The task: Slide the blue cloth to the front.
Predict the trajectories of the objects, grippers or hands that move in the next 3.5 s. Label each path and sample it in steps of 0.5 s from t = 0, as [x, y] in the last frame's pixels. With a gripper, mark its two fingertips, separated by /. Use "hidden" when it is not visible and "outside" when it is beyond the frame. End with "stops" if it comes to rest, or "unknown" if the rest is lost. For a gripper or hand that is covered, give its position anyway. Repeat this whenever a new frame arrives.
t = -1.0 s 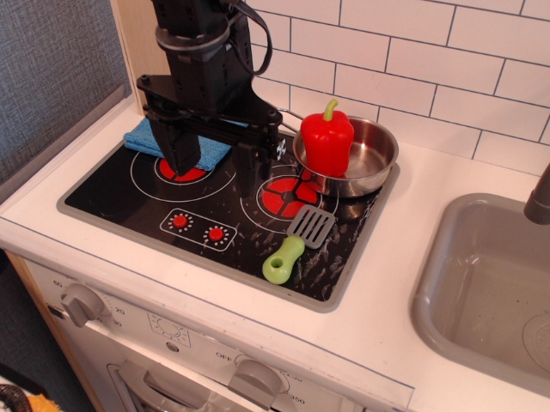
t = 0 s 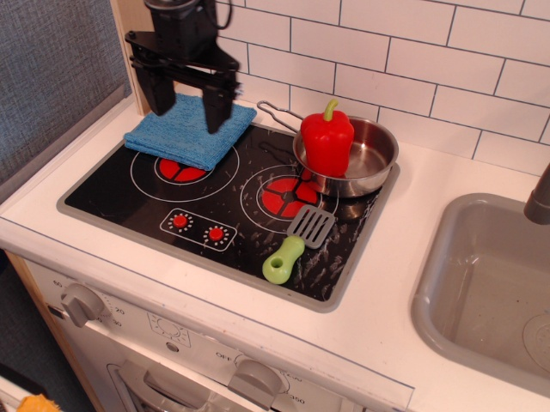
blue cloth: [191, 130] [191, 129] [192, 129] [189, 144] [170, 169] [153, 196] [162, 218] [162, 218]
black robot gripper: [162, 113]/[214, 131] [139, 116]/[183, 134] [143, 133]/[182, 148] [135, 148]/[176, 166] [114, 175]/[155, 197] [93, 192]/[132, 216] [96, 185]/[135, 200] [56, 153]/[107, 173]

